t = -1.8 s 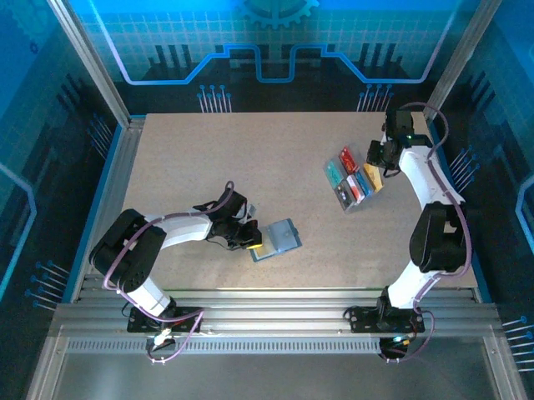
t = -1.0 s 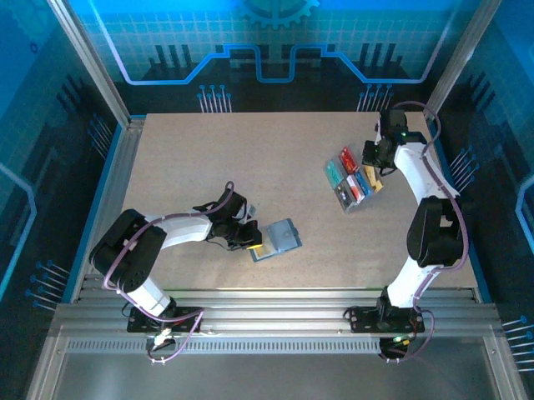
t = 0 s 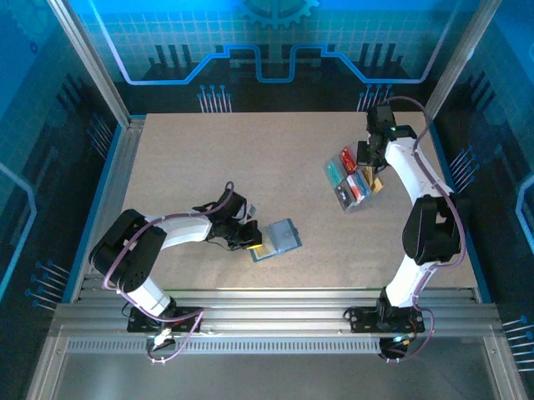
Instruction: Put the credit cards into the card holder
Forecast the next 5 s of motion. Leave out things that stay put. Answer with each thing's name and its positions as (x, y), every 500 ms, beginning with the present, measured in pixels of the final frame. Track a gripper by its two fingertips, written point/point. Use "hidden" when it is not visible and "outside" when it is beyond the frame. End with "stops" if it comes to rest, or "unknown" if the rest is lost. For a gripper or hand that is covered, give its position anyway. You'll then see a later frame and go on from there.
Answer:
robot's right gripper: (370, 160)/(370, 160) (371, 154)/(371, 154) (338, 156)/(338, 156) (360, 162)/(360, 162) (367, 158)/(367, 158) (367, 163)/(368, 163) (368, 166)/(376, 163) (368, 169)/(382, 165) (371, 173)/(383, 170) (375, 172)/(385, 170) (380, 171)/(386, 170)

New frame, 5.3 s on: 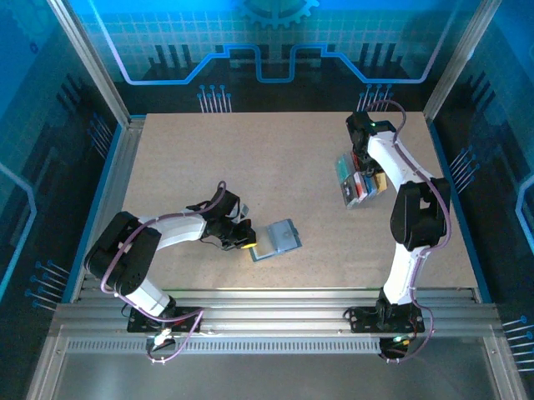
robot's right gripper: (384, 170)/(384, 170) (380, 170)/(381, 170) (375, 171)/(376, 171) (381, 170)/(385, 169) (384, 168)/(395, 166) (382, 171)/(394, 173) (375, 171)/(384, 174) (376, 173)/(387, 177) (370, 173)/(379, 176) (368, 172)/(374, 175) (371, 171)/(372, 172)

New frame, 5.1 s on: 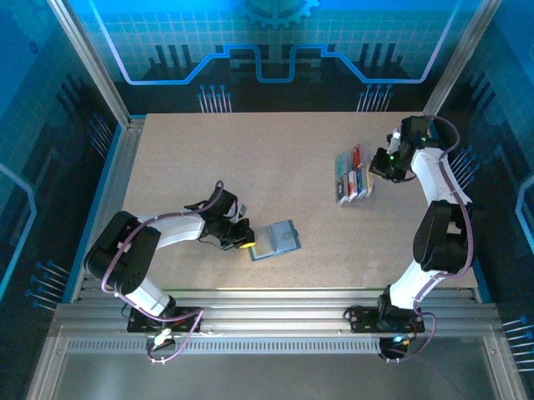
gold credit card: (370, 178) (373, 177) (376, 174) (360, 173) (319, 203) (277, 234) (276, 238) (276, 239) (275, 234) (271, 226) (272, 225)
robot's right gripper: (371, 171)/(372, 172) (376, 171)/(376, 171) (380, 168)/(380, 168) (363, 163)/(364, 163) (292, 202)/(292, 202) (280, 228)/(280, 228) (278, 234)/(278, 234) (278, 238)/(279, 238) (280, 231)/(280, 231) (272, 226)/(272, 226) (274, 226)/(274, 226)

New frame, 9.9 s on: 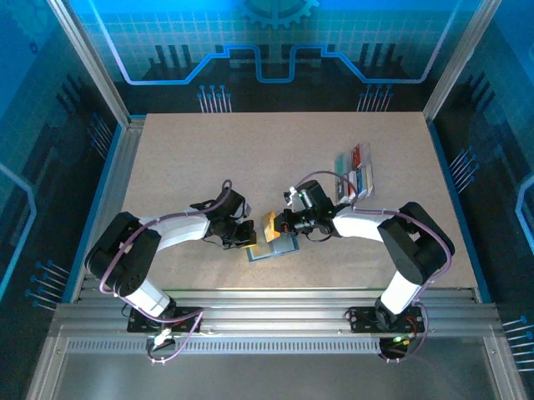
gold credit card: (271, 227) (271, 228) (272, 230) (272, 234) (271, 239) (269, 242) (266, 244) stops
robot's left gripper: (254, 243)/(254, 243) (254, 243)/(254, 243) (254, 243)/(254, 243) (254, 243)/(254, 243) (254, 243)/(254, 243) (254, 243)/(254, 243) (254, 244)/(254, 244) (254, 243)/(254, 243) (252, 243)/(253, 243) (245, 232)/(246, 232) (244, 239)/(244, 239)
robot's right gripper: (273, 227)/(273, 227) (274, 229)/(274, 229) (273, 230)/(273, 230) (273, 237)/(273, 237) (273, 241)/(274, 241) (271, 244)/(271, 244) (265, 247)/(272, 247) (268, 248)/(278, 248) (269, 247)/(273, 247) (266, 245)/(275, 244) (272, 253)/(282, 250)

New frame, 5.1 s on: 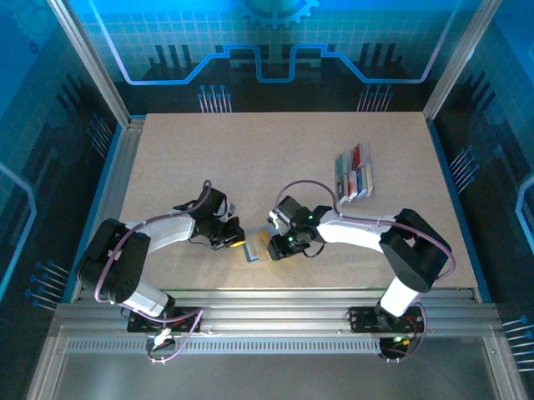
robot's right gripper: (273, 255)/(282, 251) (269, 258)/(276, 253) (261, 249)/(268, 245) (268, 251)/(269, 251) (261, 261)/(261, 261) (261, 253)/(266, 251) (268, 237)/(274, 235) (261, 242)/(267, 241) (258, 246)/(267, 242) (255, 247)/(267, 245) (260, 246)/(271, 245)

